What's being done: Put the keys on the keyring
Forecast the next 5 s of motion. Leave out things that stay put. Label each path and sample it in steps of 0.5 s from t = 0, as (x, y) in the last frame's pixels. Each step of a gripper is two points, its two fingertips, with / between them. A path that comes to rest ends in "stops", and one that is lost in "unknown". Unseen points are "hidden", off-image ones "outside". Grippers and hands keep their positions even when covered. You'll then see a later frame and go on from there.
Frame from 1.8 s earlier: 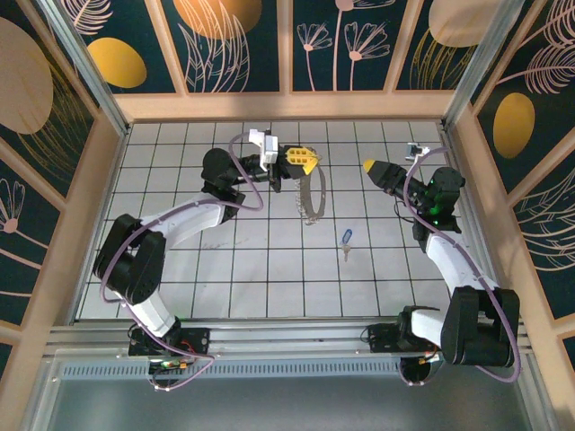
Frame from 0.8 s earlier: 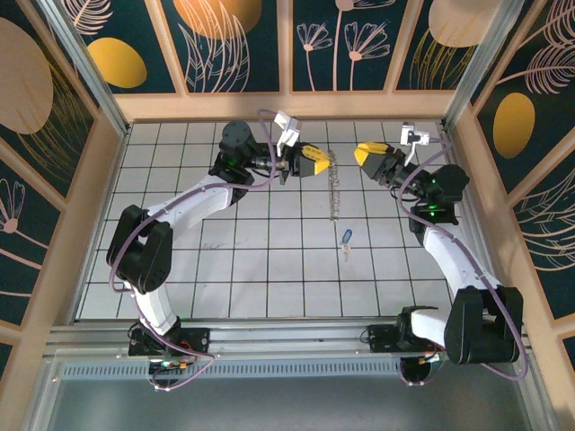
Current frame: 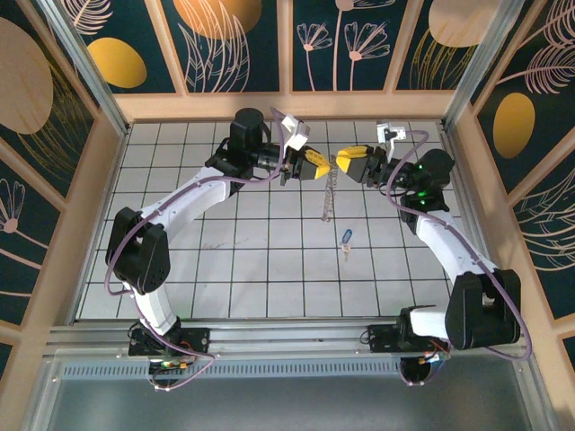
large metal keyring with small rings: (331, 189) (328, 195) (323, 196) (320, 190) (323, 182) (326, 173) (330, 164) (327, 162) (331, 167) (326, 165) (322, 166)
robot's left gripper: (327, 167)/(327, 167) (327, 167)/(327, 168) (327, 168)/(327, 168) (328, 160)/(328, 164) (320, 131)/(323, 141) (319, 127)/(321, 135) (321, 129)/(321, 135) (323, 131)/(324, 137) stops
robot's right gripper: (338, 158)/(338, 154) (333, 162)/(333, 158) (332, 165)/(332, 164) (334, 163)/(334, 163) (345, 149)/(345, 149) (344, 140)/(344, 140) (342, 133)/(342, 133) (341, 131)/(341, 131) (337, 131)/(337, 131) stops

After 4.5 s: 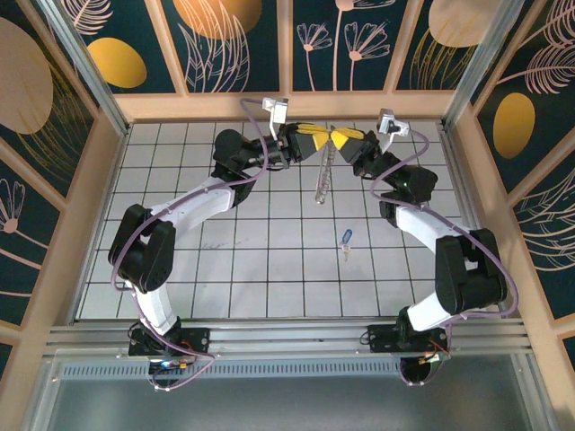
large metal keyring with small rings: (325, 165) (322, 167) (320, 170) (320, 177) (322, 182) (317, 186) (316, 189) (320, 190) (323, 188) (326, 180) (328, 175)
robot's left gripper: (326, 132)/(326, 135) (327, 134)/(327, 134) (327, 143)/(327, 143) (323, 147)/(323, 147) (320, 157)/(320, 157) (319, 160)/(319, 160) (320, 166)/(320, 166) (321, 166)/(321, 166) (321, 165)/(321, 166) (324, 157)/(324, 158) (316, 129)/(319, 137)
robot's right gripper: (335, 132)/(335, 132) (334, 132)/(334, 132) (348, 129)/(348, 123) (366, 124)/(369, 123) (359, 141)/(364, 142) (348, 155)/(350, 150) (343, 162)/(343, 156) (331, 164)/(330, 157) (326, 164)/(325, 162) (329, 158)/(329, 158) (342, 143)/(342, 143)

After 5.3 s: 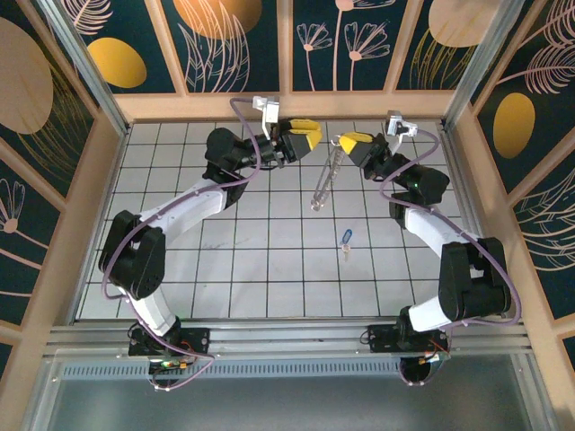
large metal keyring with small rings: (328, 174) (328, 172) (329, 170) (327, 170) (328, 164) (326, 166) (322, 171) (317, 170) (312, 174) (305, 182) (300, 184)
robot's left gripper: (318, 126)/(319, 133) (321, 131)/(321, 137) (324, 130)/(324, 136) (327, 129)/(327, 135) (329, 133)/(329, 136) (329, 135)/(329, 135) (327, 141)/(327, 141) (316, 143)/(316, 144) (309, 153)/(309, 153) (300, 158)/(300, 158) (298, 161)/(298, 161)
robot's right gripper: (343, 137)/(343, 137) (344, 130)/(344, 130) (340, 132)/(340, 132) (337, 133)/(337, 133) (337, 133)/(337, 133) (337, 132)/(337, 132) (361, 124)/(361, 120) (369, 148)/(374, 152) (348, 196)/(355, 201) (343, 227)/(352, 231) (341, 240)/(350, 242)

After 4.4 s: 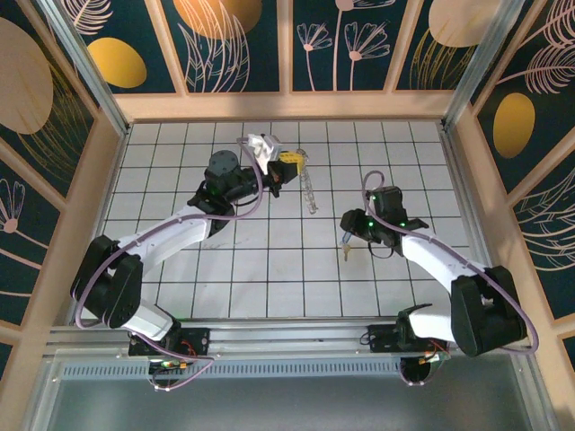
robot's right gripper: (344, 222)/(353, 226) (341, 238)/(350, 241) (341, 239)/(346, 240) (341, 236)/(341, 236) (342, 229)/(342, 229) (339, 227)/(339, 227) (345, 235)/(345, 235) (345, 229)/(352, 233) (352, 227)/(360, 231) (350, 234)/(354, 237) (348, 233)/(353, 235)

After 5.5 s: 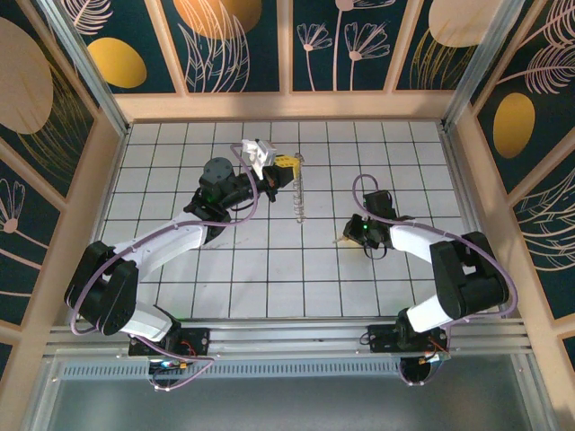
key with blue tag: (345, 238) (345, 233) (346, 214) (342, 209) (340, 208) (340, 221) (342, 239) stops
robot's right gripper: (348, 232)/(351, 234) (351, 228)/(351, 228) (349, 208)/(349, 208) (344, 201)/(344, 201) (344, 200)/(344, 200) (344, 215)/(344, 215) (346, 238)/(346, 238) (346, 242)/(346, 242) stops

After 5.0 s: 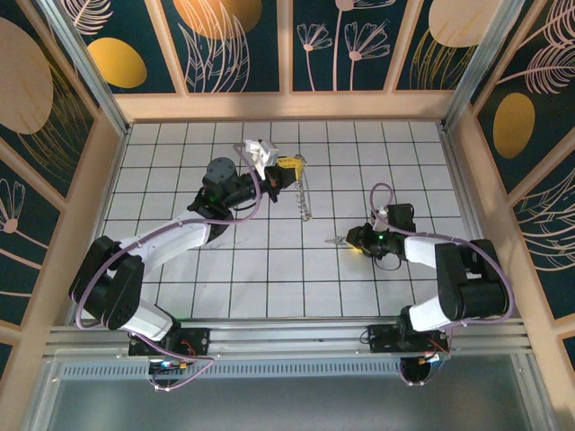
key with blue tag: (340, 241) (339, 241) (338, 241) (338, 241) (338, 241) (338, 241) (338, 241) (338, 241) (338, 240) (337, 231) (336, 219)
robot's right gripper: (345, 239)/(350, 243) (343, 238)/(348, 241) (338, 231)/(343, 233) (337, 234)/(342, 235) (337, 237)/(342, 238) (336, 237)/(342, 237) (336, 240)/(343, 240) (337, 240)/(343, 240) (340, 241)/(340, 241) (334, 224)/(335, 224) (341, 198)/(341, 198)

